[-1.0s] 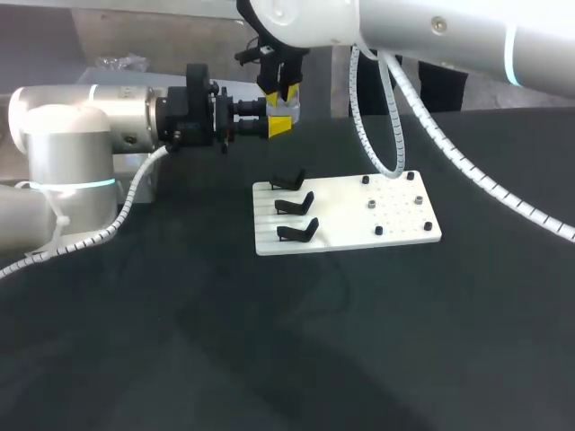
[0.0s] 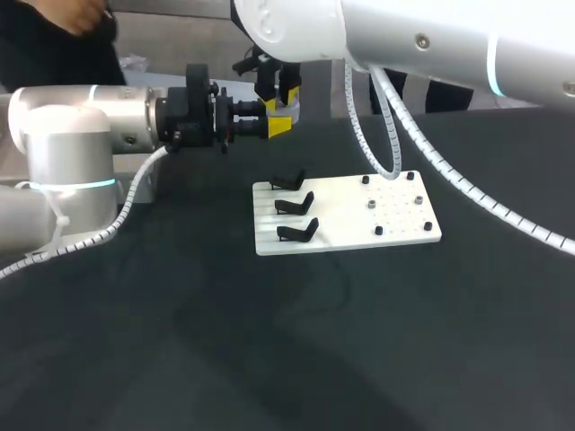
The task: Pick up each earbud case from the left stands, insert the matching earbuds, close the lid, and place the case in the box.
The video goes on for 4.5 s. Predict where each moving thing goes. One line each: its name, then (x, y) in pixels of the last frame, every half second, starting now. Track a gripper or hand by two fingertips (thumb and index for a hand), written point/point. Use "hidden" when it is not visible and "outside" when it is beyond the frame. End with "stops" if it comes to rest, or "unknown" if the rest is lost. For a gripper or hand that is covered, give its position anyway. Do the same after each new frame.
lavender earbud case: (283, 108) (283, 108) (283, 108) (283, 108) (283, 108) (283, 108) (283, 109) (269, 111) (199, 111) (129, 112)
human hand: (104, 9)/(97, 22) (216, 39)/(208, 50) (328, 68)/(319, 79) outside outside outside outside outside outside (80, 76)/(70, 84)
robot's left gripper: (289, 112)/(290, 121) (290, 111)/(291, 120) (290, 111)/(291, 120) (290, 111)/(291, 120) (290, 111)/(291, 120) (290, 111)/(291, 120) (290, 111)/(291, 120) (283, 103)/(284, 112) (184, 64)/(188, 73) (109, 95)/(114, 103)
robot's right gripper: (273, 107)/(284, 101) (269, 108)/(285, 99) (269, 110)/(289, 100) (263, 76)/(281, 69) (278, 70)/(298, 65) (280, 84)/(301, 79) (285, 90)/(307, 86) (297, 64)/(340, 66) (329, 99)/(384, 109) (336, 123)/(390, 138)

